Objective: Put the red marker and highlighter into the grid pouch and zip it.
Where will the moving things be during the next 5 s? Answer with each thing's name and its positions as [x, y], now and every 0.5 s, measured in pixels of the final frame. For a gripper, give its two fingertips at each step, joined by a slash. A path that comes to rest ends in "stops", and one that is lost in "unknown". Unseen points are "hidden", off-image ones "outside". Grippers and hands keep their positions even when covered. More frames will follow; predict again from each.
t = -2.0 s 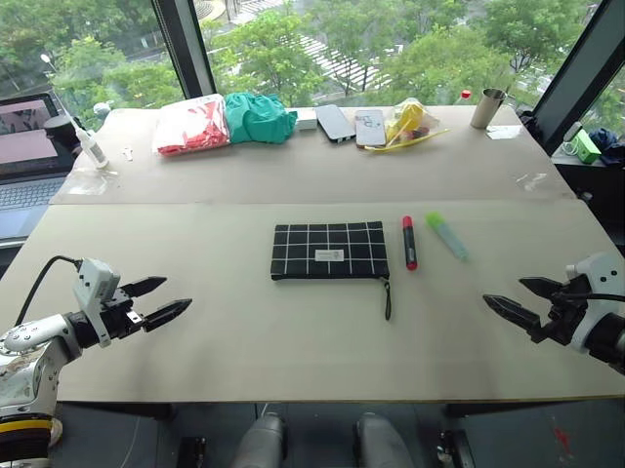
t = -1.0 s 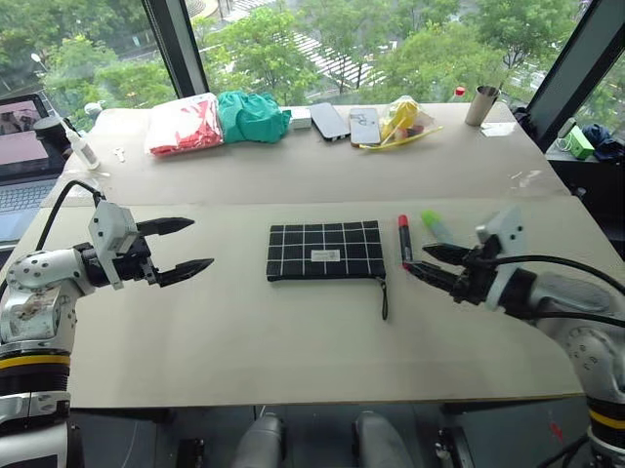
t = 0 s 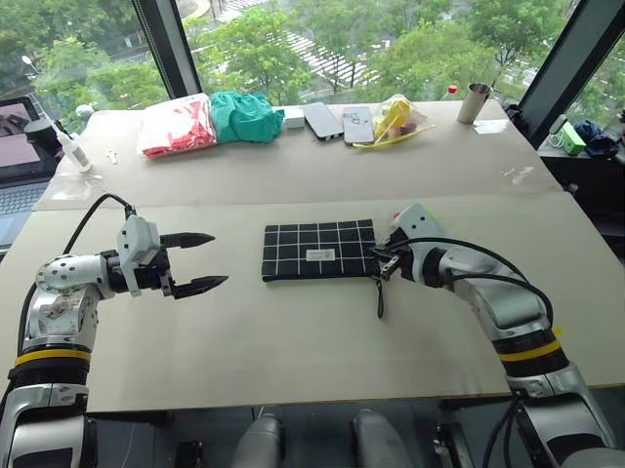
black grid pouch: [320, 251] [318, 251] [317, 252] [320, 253] [322, 253] [324, 251] [328, 253] [315, 287] [308, 273] [308, 261] [307, 254]
left gripper: [216, 238]/[228, 277] [219, 237]/[232, 276] [229, 251]/[234, 292] [253, 238]/[251, 279] [282, 236]/[281, 277] [280, 249]/[279, 268] [282, 256]/[282, 260] [262, 295]/[261, 302] [264, 295]/[263, 301] [271, 290]/[269, 296] [274, 286]/[272, 291]
right gripper: [374, 247]/[369, 250] [368, 256]/[364, 260] [365, 260]/[361, 265] [367, 261]/[363, 266] [369, 262]/[365, 267] [371, 263]/[367, 268] [381, 254]/[374, 261] [404, 219]/[381, 240] [403, 270]/[381, 287] [382, 284]/[360, 299] [381, 278]/[363, 288]

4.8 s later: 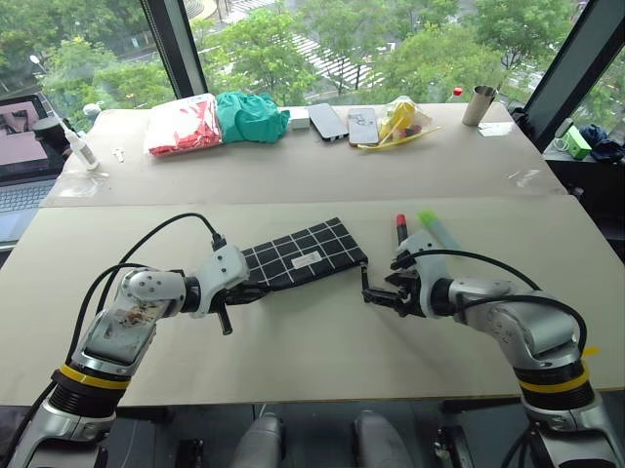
black grid pouch: [304, 254] [311, 254] [316, 251] [314, 238] [312, 235] [312, 240] [317, 243] [315, 243] stops
red and black marker: [403, 241] [403, 241] [403, 241] [403, 241] [403, 241] [402, 240] [406, 241] [406, 241] [406, 241] [405, 241] [420, 207]
left gripper: [270, 287]/[269, 292] [279, 284]/[276, 289] [283, 278]/[280, 283] [283, 274]/[280, 279] [284, 274]/[282, 279] [286, 274]/[284, 279] [287, 274]/[285, 279] [285, 274]/[283, 279] [284, 273]/[282, 278] [284, 271]/[282, 276] [283, 268]/[281, 273]
right gripper: [385, 279]/[362, 292] [375, 276]/[365, 282] [361, 276]/[356, 280] [331, 268]/[327, 271] [316, 261]/[312, 264] [316, 261]/[310, 275] [367, 253]/[356, 271] [407, 232]/[389, 244] [416, 234]/[396, 242] [408, 241]/[397, 246] [423, 210]/[418, 215]

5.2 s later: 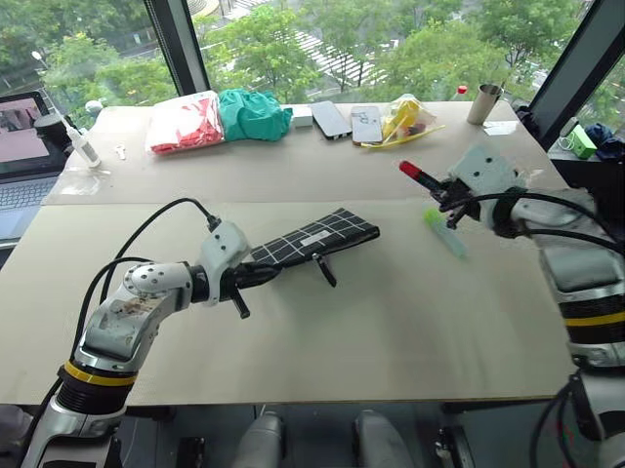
red and black marker: [431, 183] [373, 250] [374, 244] hidden hidden hidden hidden hidden hidden hidden hidden
green highlighter: [445, 233] [445, 233] [441, 232] [441, 232] [441, 232] hidden [439, 232] [439, 232] [446, 230] [444, 230] [414, 207]
right gripper: [436, 188]/[431, 194] [383, 246]/[381, 255] [383, 241]/[382, 248] [334, 248]/[333, 254] [329, 252]/[327, 259] [359, 206]/[357, 242] [442, 203]/[415, 217] [443, 213]/[431, 225] [443, 217]/[432, 232] [445, 225]/[434, 235] [417, 199]/[407, 215]

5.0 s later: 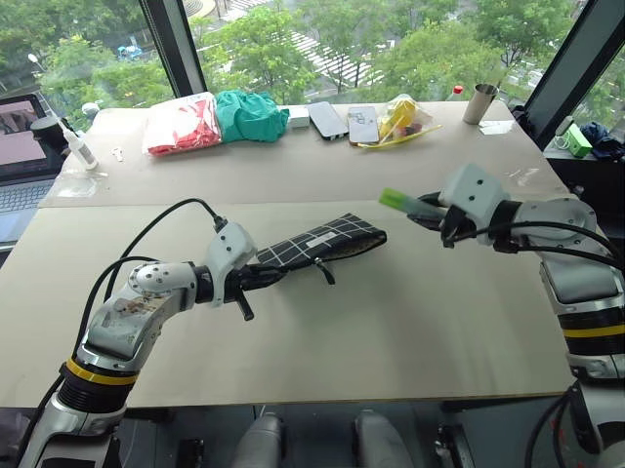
green highlighter: [414, 207] [387, 239] [393, 245] [376, 255] [347, 258] [329, 258] [328, 255] [329, 252] hidden hidden hidden
right gripper: [417, 199]/[407, 215] [388, 230]/[386, 249] [394, 235]/[391, 253] [379, 245]/[376, 263] [352, 248]/[349, 266] [339, 246]/[336, 269] [354, 230]/[349, 268] [373, 227]/[364, 271] [342, 244]/[330, 276] [311, 260]/[296, 282] [315, 268]/[305, 278]

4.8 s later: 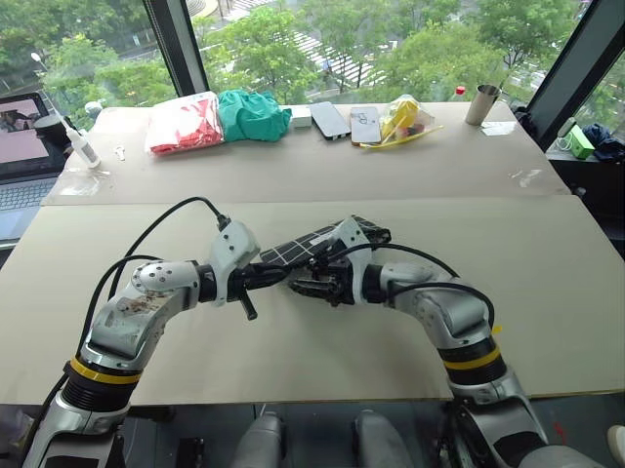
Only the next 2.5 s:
black grid pouch: [325, 245] [329, 245] [333, 245] [334, 247] [330, 266] [325, 277]
left gripper: [291, 268]/[289, 273] [293, 269]/[291, 274] [295, 270]/[293, 275] [295, 271]/[293, 276] [284, 276]/[285, 290] [281, 268]/[289, 300]
right gripper: [298, 274]/[287, 284] [340, 260]/[333, 268] [383, 246]/[378, 253] [405, 247]/[401, 261] [440, 255]/[431, 286] [465, 255]/[452, 293]

